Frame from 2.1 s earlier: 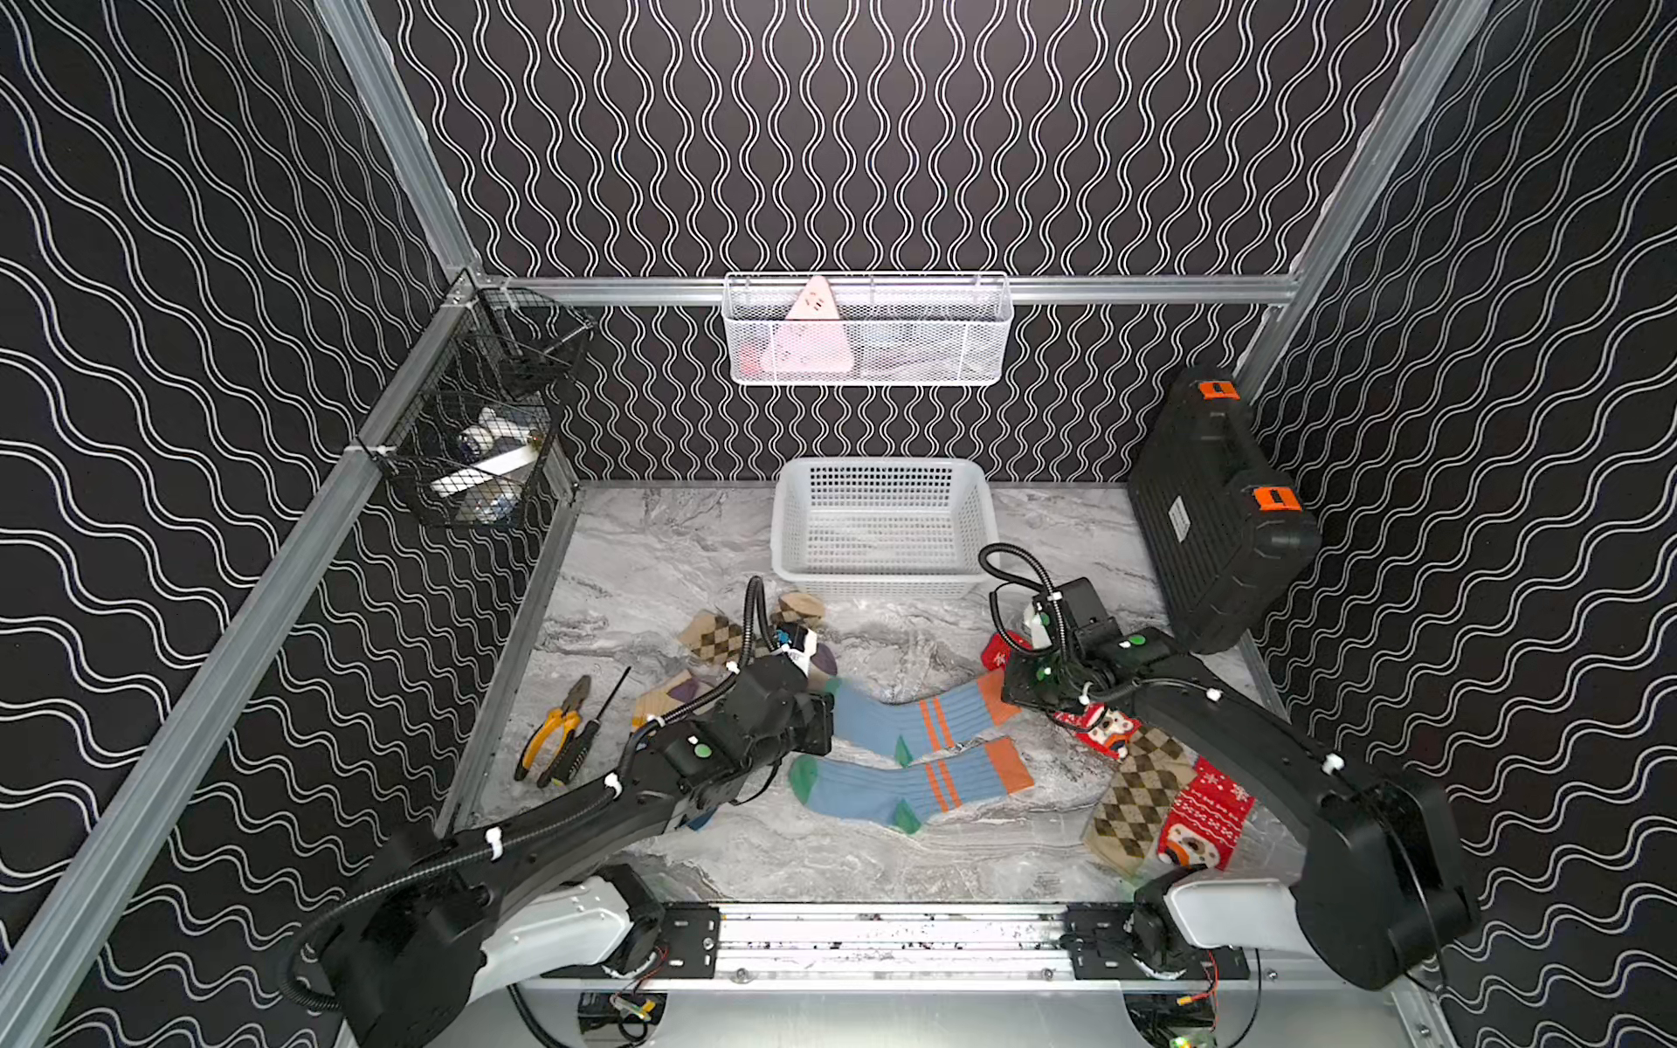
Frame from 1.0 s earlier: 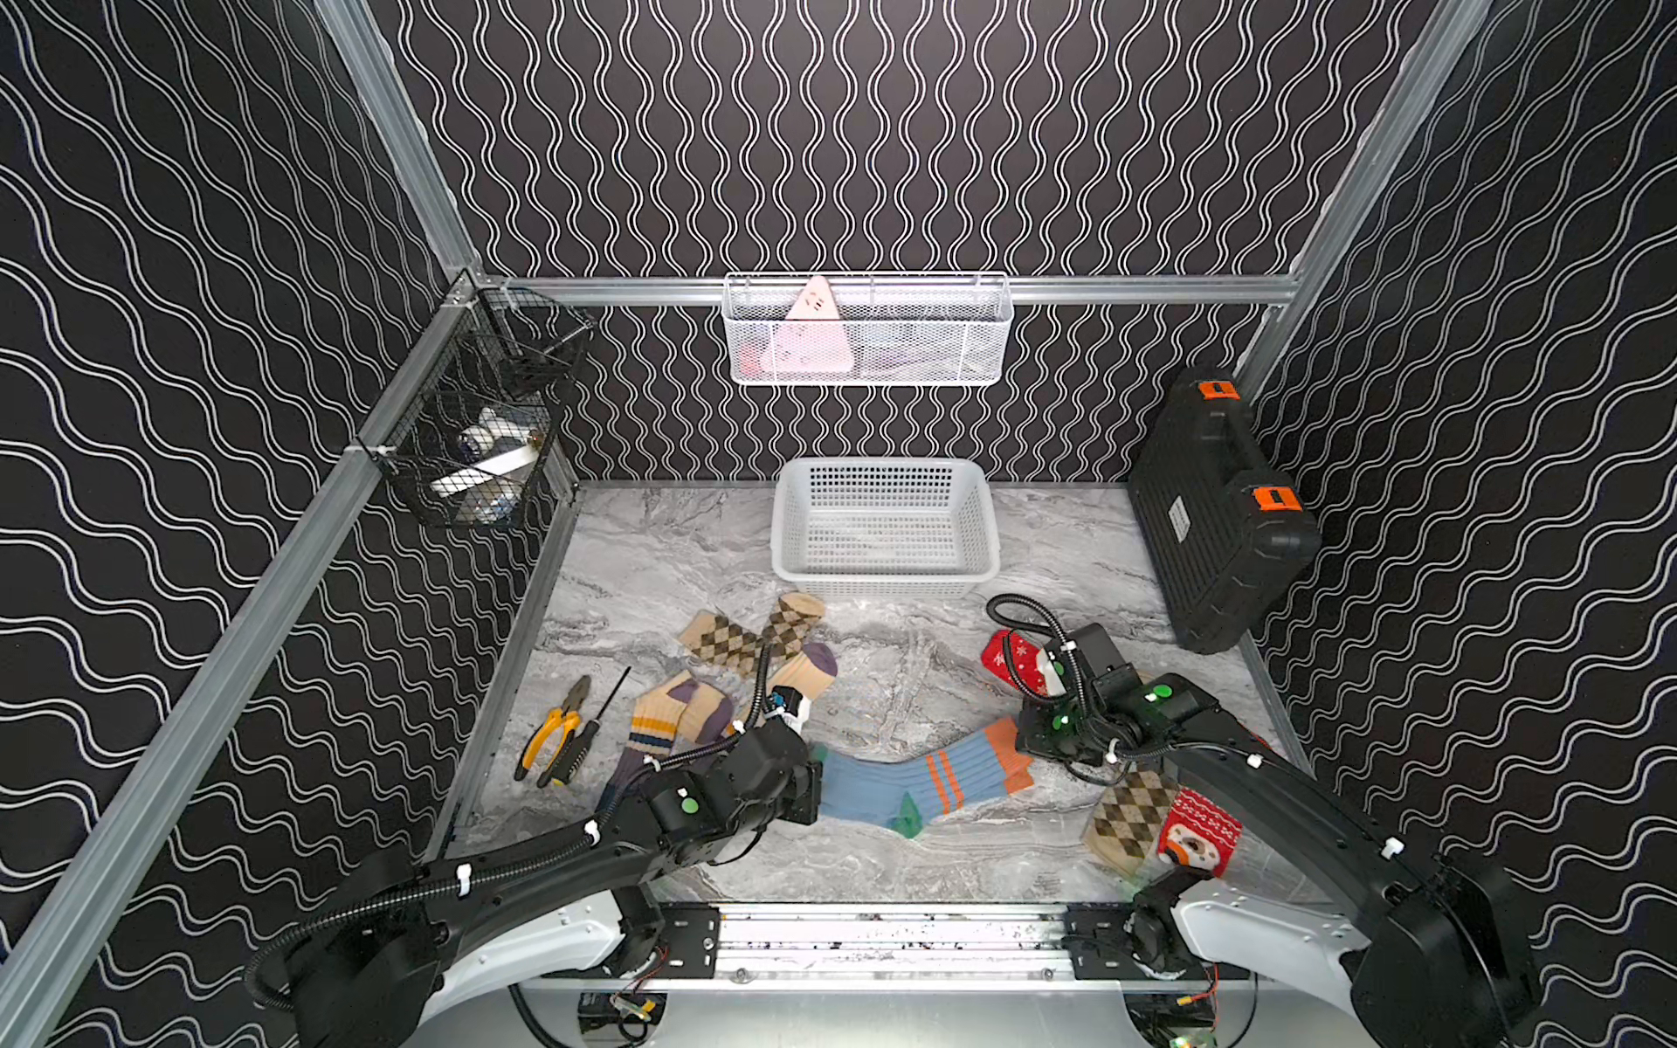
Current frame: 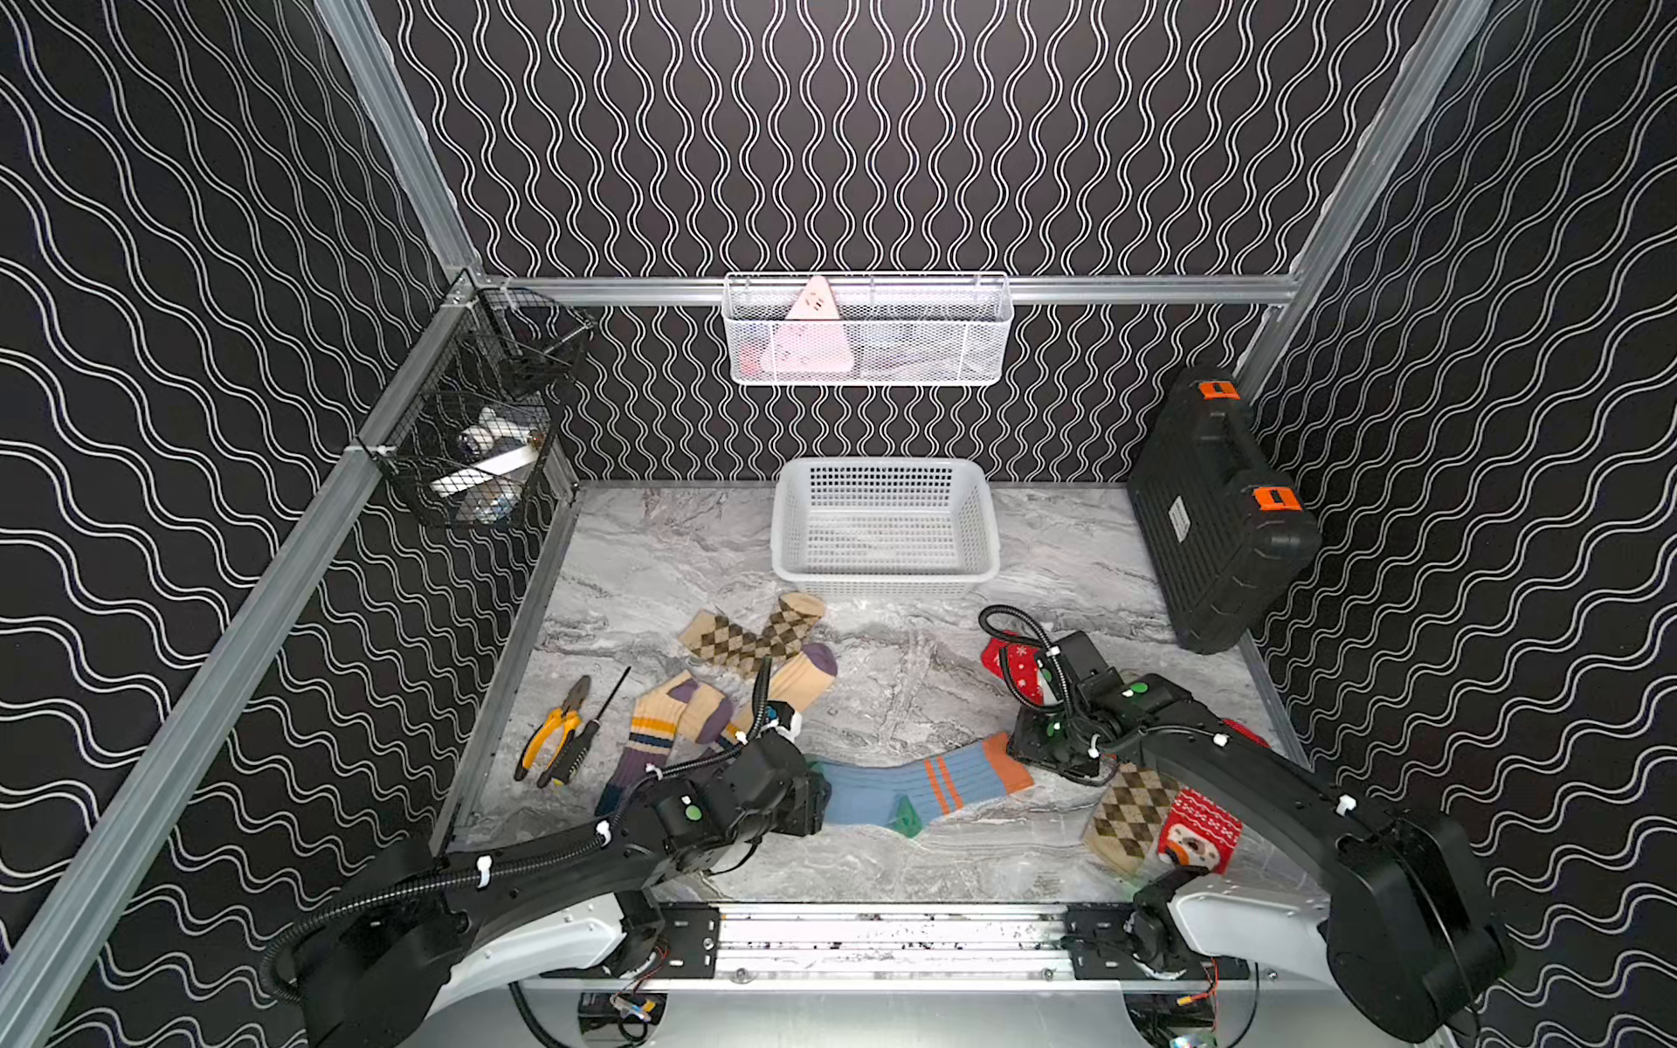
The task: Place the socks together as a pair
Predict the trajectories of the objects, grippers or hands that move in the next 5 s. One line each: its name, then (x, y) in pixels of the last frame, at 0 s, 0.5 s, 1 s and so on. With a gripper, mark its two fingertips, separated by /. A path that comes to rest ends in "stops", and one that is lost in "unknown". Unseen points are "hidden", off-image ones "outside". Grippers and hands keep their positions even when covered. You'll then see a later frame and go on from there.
blue sock with orange cuff: (914, 786) (914, 786) (917, 707) (911, 576) (901, 550) (892, 555) stops
blue sock with orange cuff: (912, 786) (912, 786) (916, 709) (911, 578) (901, 552) (892, 556) stops
beige and purple striped sock: (752, 731) (752, 731) (752, 731) (752, 731) (752, 731) (752, 731) (752, 731) (752, 731) (770, 733) (791, 735) (889, 733)
robot's left gripper: (789, 785)/(830, 791) (813, 779)/(830, 781) (829, 710)/(833, 710) (828, 543)/(833, 543) (820, 527)/(823, 527) (812, 528)/(823, 528) (787, 512)/(832, 512) (744, 660)/(792, 660) (821, 653)/(862, 659) (847, 647)/(849, 647) (995, 666)/(997, 666)
robot's right gripper: (1010, 750)/(1036, 759) (1010, 767)/(1015, 769) (1012, 679)/(1014, 680) (999, 547)/(1001, 549) (973, 522)/(974, 523) (958, 540)/(961, 541) (972, 514)/(996, 526) (921, 652)/(945, 655) (935, 671)/(959, 673) (979, 682)/(996, 684) (1038, 661)/(1049, 665)

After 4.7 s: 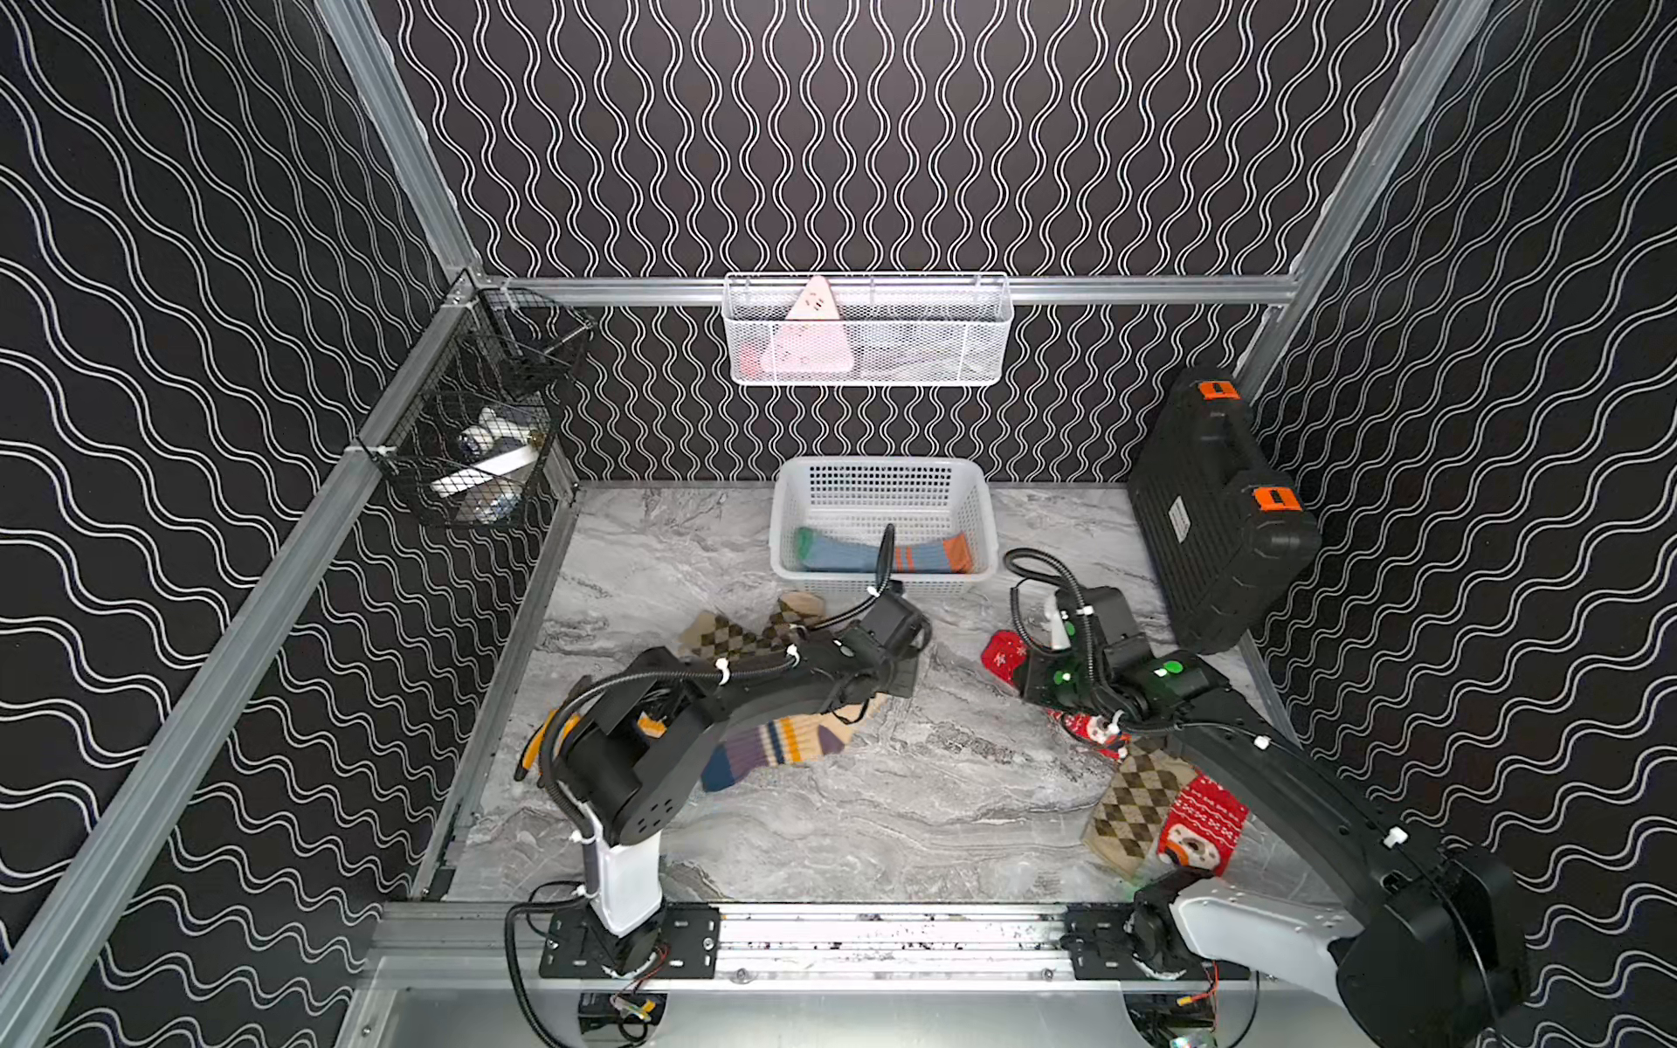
beige and purple striped sock: (799, 736) (949, 731) (888, 764) (865, 760) (849, 760) (865, 754) (881, 751) (887, 749) (892, 740) (894, 706) (890, 697)
robot's left gripper: (897, 661)/(899, 661) (946, 687)/(948, 688) (789, 744)/(791, 743) (772, 744)/(774, 744) (763, 742)/(765, 741) (770, 727)/(773, 727) (775, 720)/(807, 718) (762, 738)/(794, 736) (791, 730)/(794, 730) (795, 682)/(803, 682) (702, 666)/(768, 659)
robot's right gripper: (1015, 675)/(1028, 679) (1037, 664)/(1047, 668) (1001, 683)/(1013, 688) (959, 715)/(976, 718) (919, 706)/(938, 708) (946, 701)/(948, 701) (960, 704)/(973, 704) (972, 703)/(999, 704) (980, 723)/(981, 723) (978, 678)/(978, 678) (984, 667)/(1002, 670)

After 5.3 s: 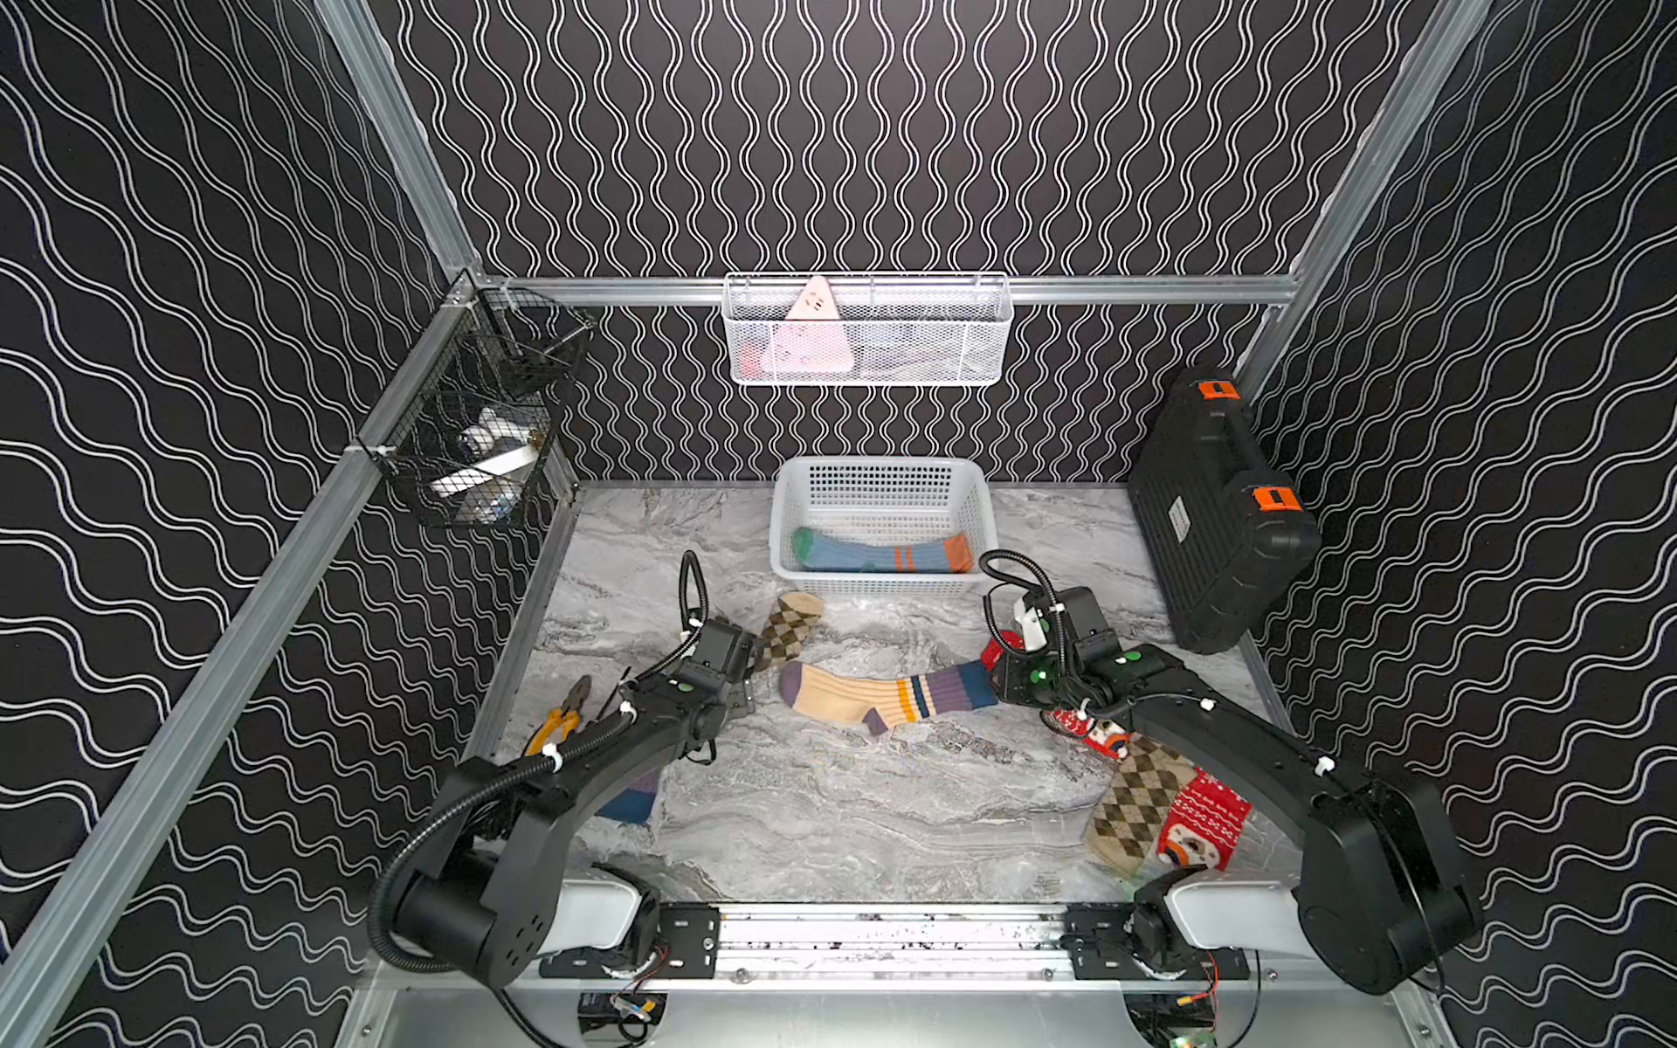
beige and purple striped sock: (660, 739) (660, 739) (705, 734) (784, 751) (864, 769) (927, 783) (921, 783) stops
robot's left gripper: (682, 694)/(734, 685) (731, 701)/(740, 699) (787, 670)/(788, 670) (934, 624)/(935, 624) (1001, 636)/(1022, 643) (861, 723)/(900, 740) (702, 721)/(748, 707) (696, 740)/(736, 711) stops
robot's right gripper: (987, 679)/(1004, 681) (988, 679)/(996, 680) (990, 680)/(995, 681) (1015, 664)/(1020, 665) (1035, 656)/(1043, 659) (1005, 678)/(1017, 682) (872, 724)/(887, 722) (799, 754)/(817, 748) (799, 761)/(800, 761) (748, 685)/(749, 685) (952, 729)/(953, 729)

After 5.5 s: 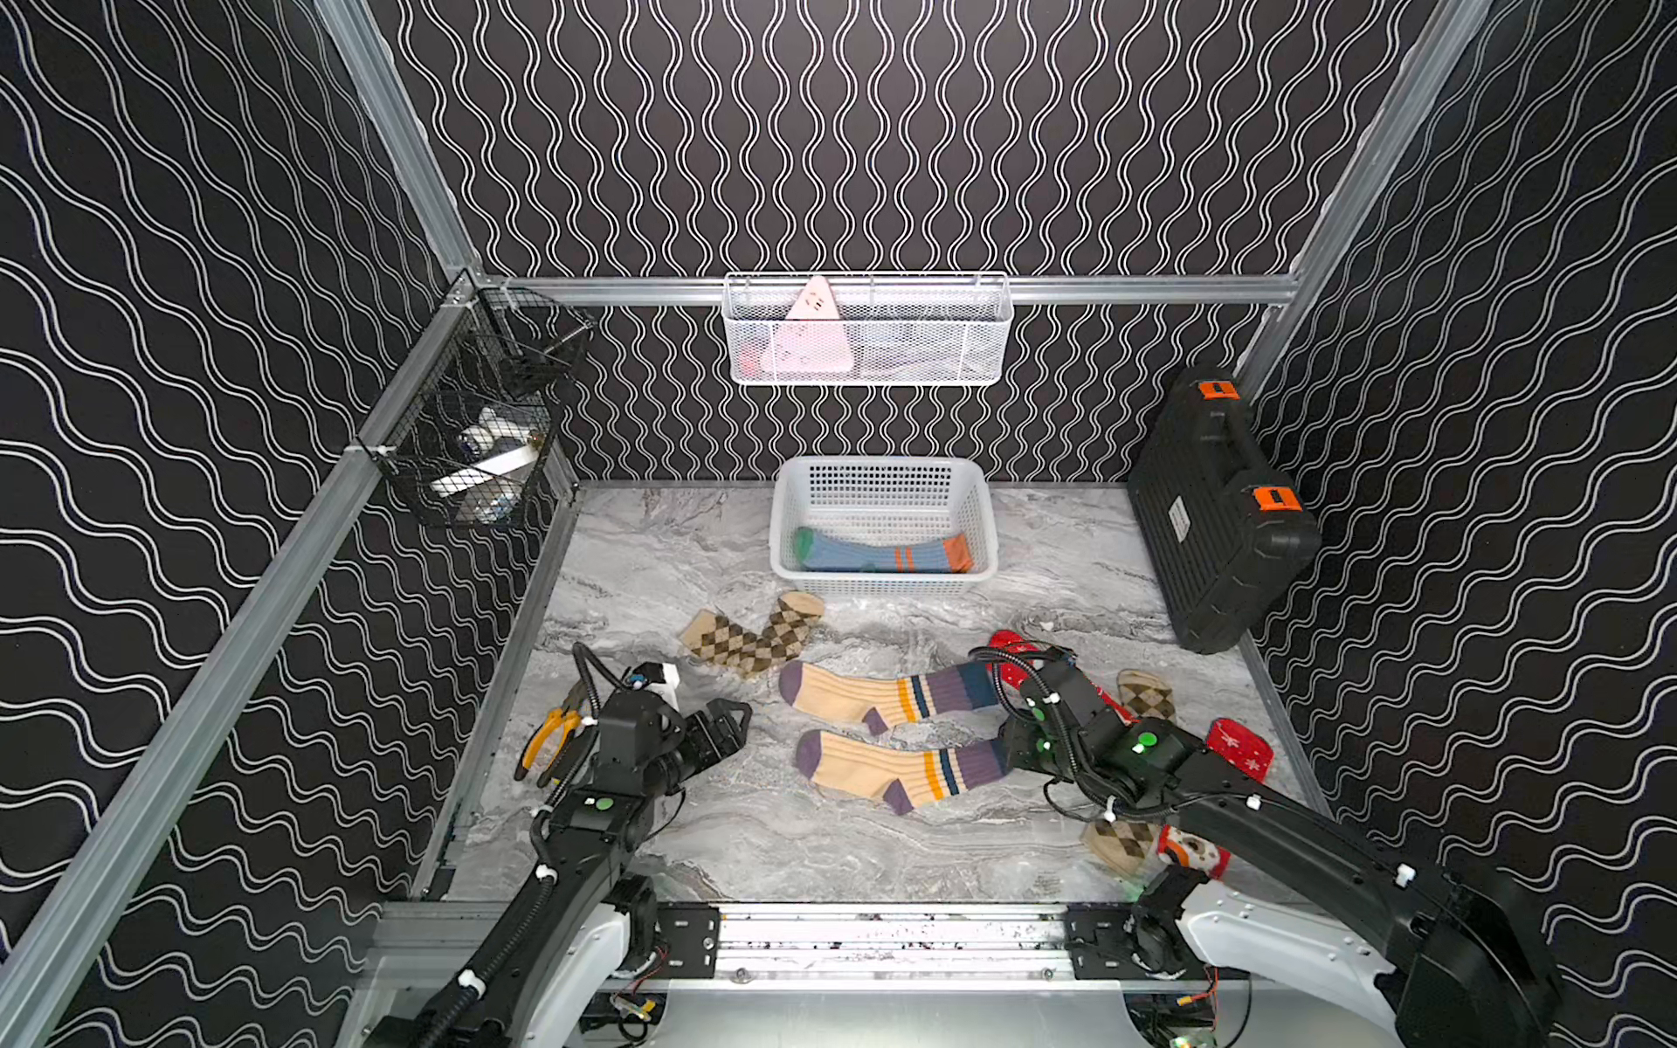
beige and purple striped sock: (888, 697) (888, 697) (888, 697) (888, 697) (888, 697) (888, 697) (897, 700) (902, 722) (894, 767) stops
robot's left gripper: (709, 731)/(751, 709) (764, 743)/(811, 740) (797, 756)/(802, 756) (757, 747)/(808, 748) (750, 685)/(798, 679) (775, 689)/(807, 686) (799, 673)/(801, 672) (812, 693)/(815, 694) (798, 740)/(801, 740) (794, 740)/(797, 740) (779, 744)/(798, 745)
robot's right gripper: (1002, 732)/(1026, 737) (999, 725)/(1026, 730) (999, 723)/(1020, 727) (996, 703)/(1017, 708) (988, 673)/(1011, 681) (976, 680)/(997, 687) (985, 669)/(986, 670) (992, 696)/(993, 697) (989, 744)/(990, 744) stops

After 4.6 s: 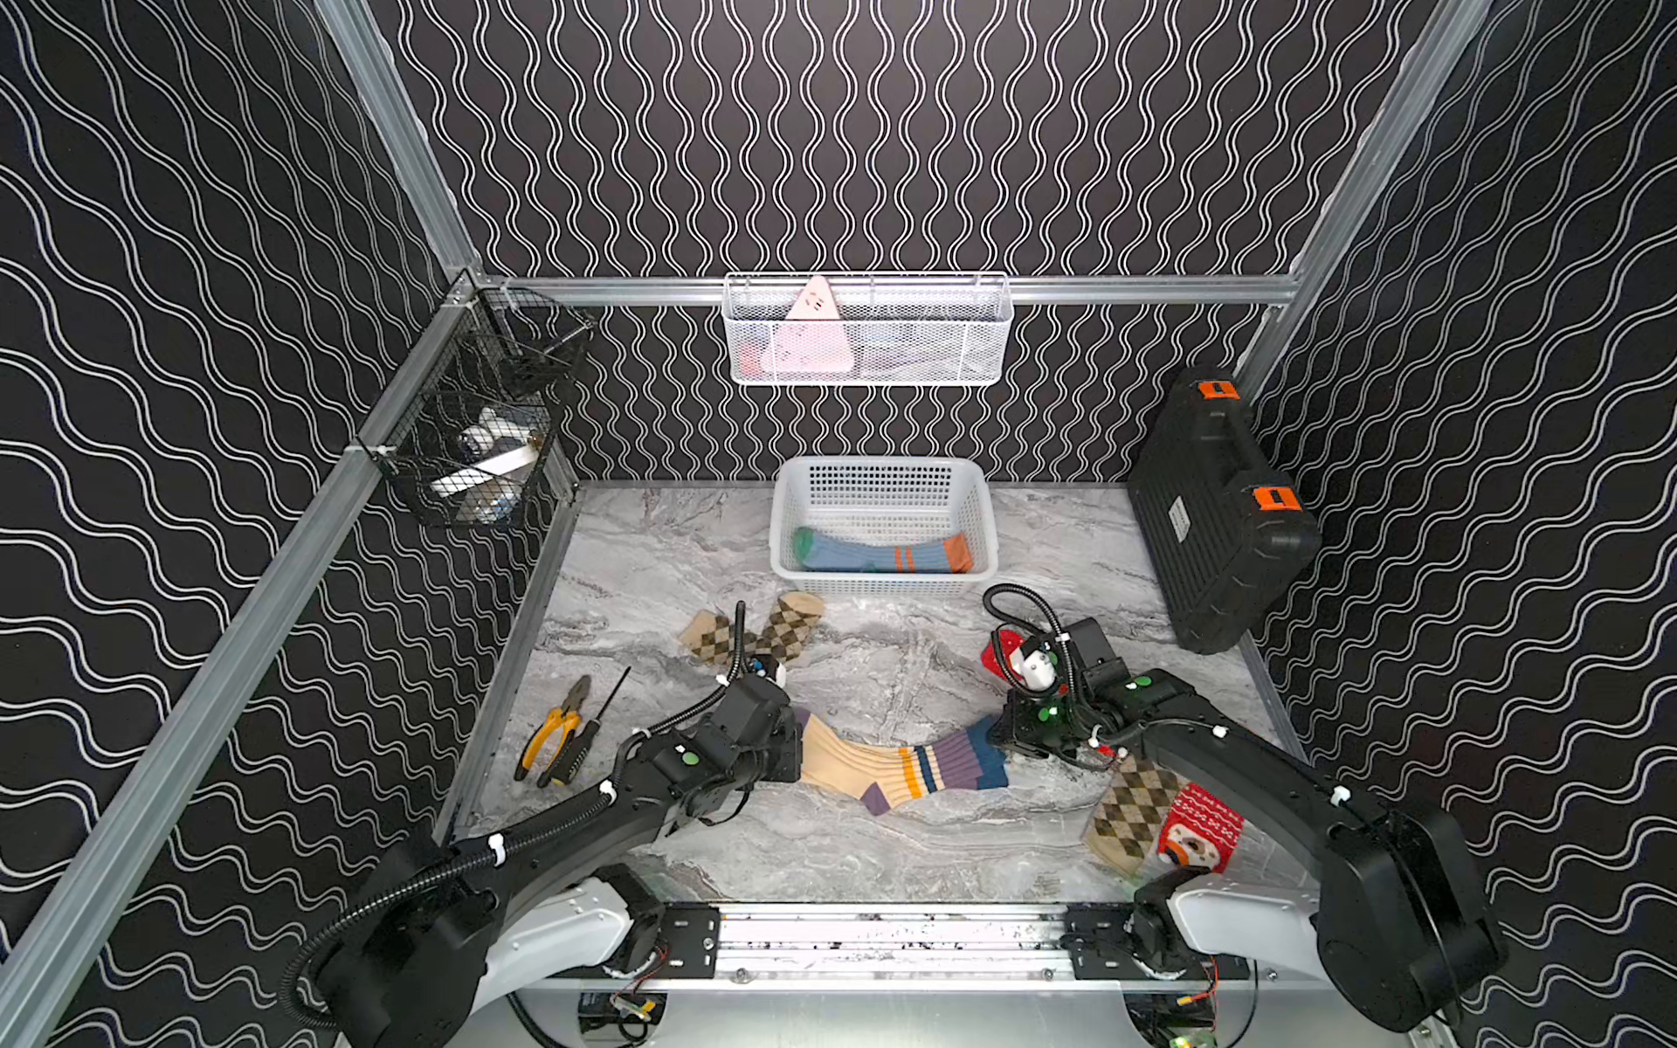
beige and purple striped sock: (896, 765) (891, 768) (891, 767) (894, 763) (903, 728) (909, 612) (903, 576) (897, 555) stops
beige and purple striped sock: (888, 768) (888, 768) (889, 767) (894, 763) (903, 730) (909, 614) (903, 579) (897, 558) stops
robot's left gripper: (792, 740)/(795, 740) (770, 748)/(801, 750) (766, 749)/(805, 751) (795, 742)/(798, 742) (805, 708)/(810, 708) (820, 579)/(825, 579) (818, 512)/(823, 512) (819, 509)/(824, 509) (808, 510)/(830, 511) (775, 483)/(816, 484) (723, 618)/(764, 616)
robot's right gripper: (988, 737)/(989, 738) (985, 752)/(994, 755) (971, 751)/(994, 758) (985, 751)/(987, 751) (988, 702)/(990, 703) (993, 587)/(995, 587) (987, 509)/(989, 510) (964, 516)/(966, 517) (958, 521)/(961, 523) (983, 494)/(1002, 504) (951, 636)/(971, 642)

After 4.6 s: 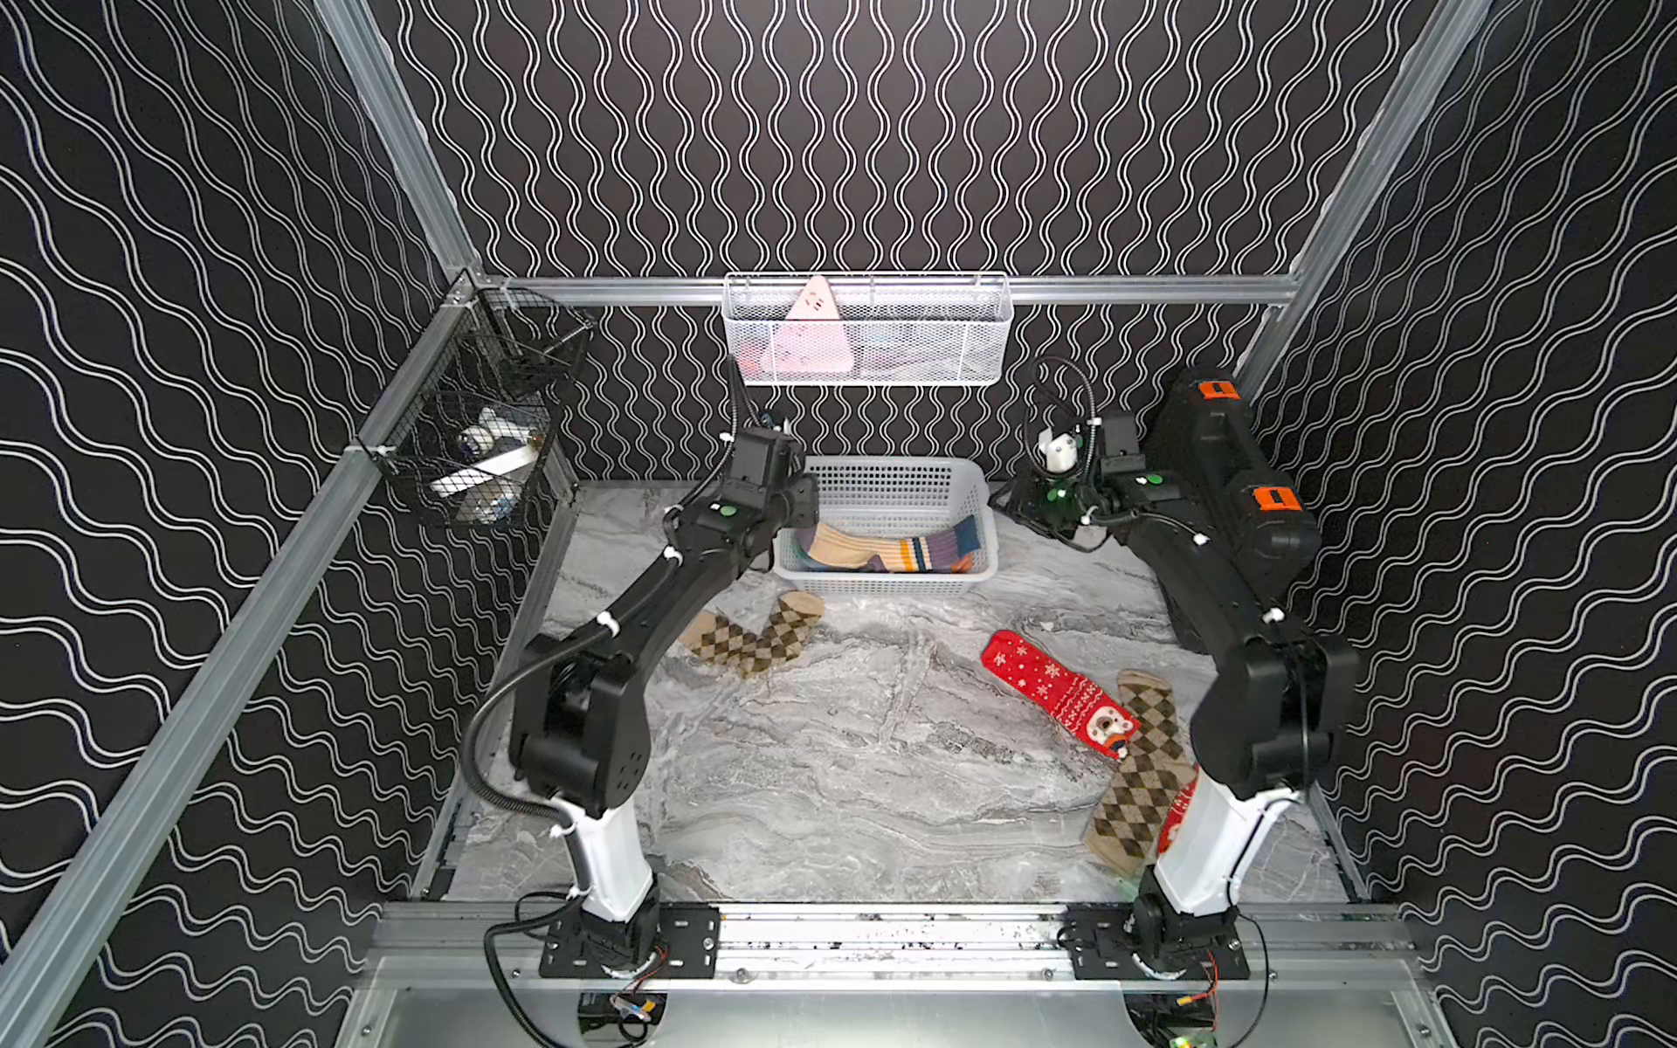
brown argyle sock: (752, 637) (752, 637) (763, 642) (819, 692) (851, 731) (848, 731) (835, 723) (793, 693) (814, 723) (875, 765) (874, 767)
robot's left gripper: (768, 488)/(810, 489) (722, 621)/(762, 619) (761, 662)/(770, 661) (848, 733)/(877, 739) (713, 687)/(773, 677) (695, 733)/(743, 709) (700, 729)/(745, 706) (683, 712)/(726, 693) (678, 726)/(722, 705) (712, 724)/(759, 707) (764, 718)/(806, 714)
robot's right gripper: (990, 502)/(1009, 512) (947, 651)/(967, 656) (947, 661)/(963, 664) (964, 675)/(981, 677) (864, 686)/(883, 684) (785, 716)/(810, 709) (782, 720)/(782, 720) (733, 644)/(734, 644) (878, 735)/(878, 735) (955, 730)/(982, 730) (956, 790)/(979, 791)

